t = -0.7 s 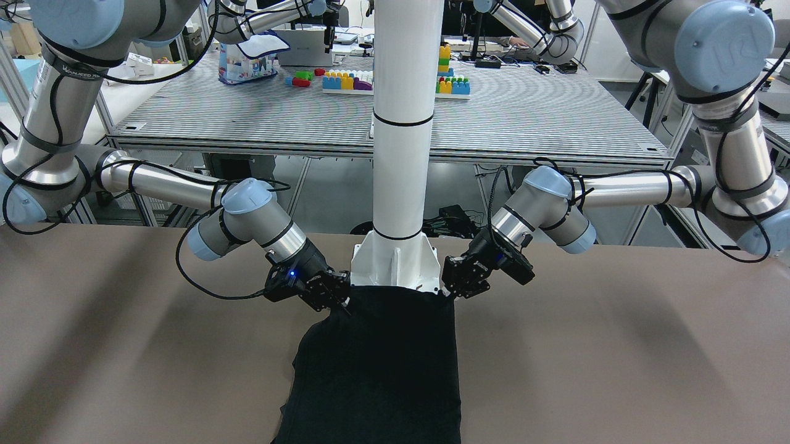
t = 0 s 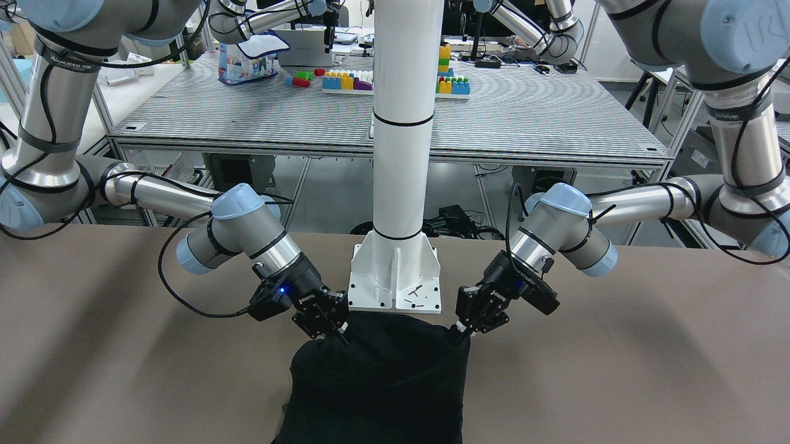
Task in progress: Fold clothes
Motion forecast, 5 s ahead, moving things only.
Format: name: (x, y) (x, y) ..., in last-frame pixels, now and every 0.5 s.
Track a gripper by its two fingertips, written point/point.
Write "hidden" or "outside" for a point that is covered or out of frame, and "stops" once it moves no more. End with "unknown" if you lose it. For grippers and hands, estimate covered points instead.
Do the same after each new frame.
black cloth garment: (377, 384) (376, 397) (375, 411) (374, 422) stops
left gripper: (342, 342)/(347, 338) (338, 369)/(343, 366) (334, 397)/(339, 394) (329, 421)/(336, 417) (317, 425)/(340, 421) (307, 429)/(345, 424) (330, 428)/(371, 423) outside outside outside outside
right gripper: (457, 331)/(462, 335) (456, 366)/(462, 371) (456, 402)/(462, 407) (454, 432)/(463, 437) (447, 437)/(472, 441) (441, 442)/(480, 443) outside outside outside outside outside

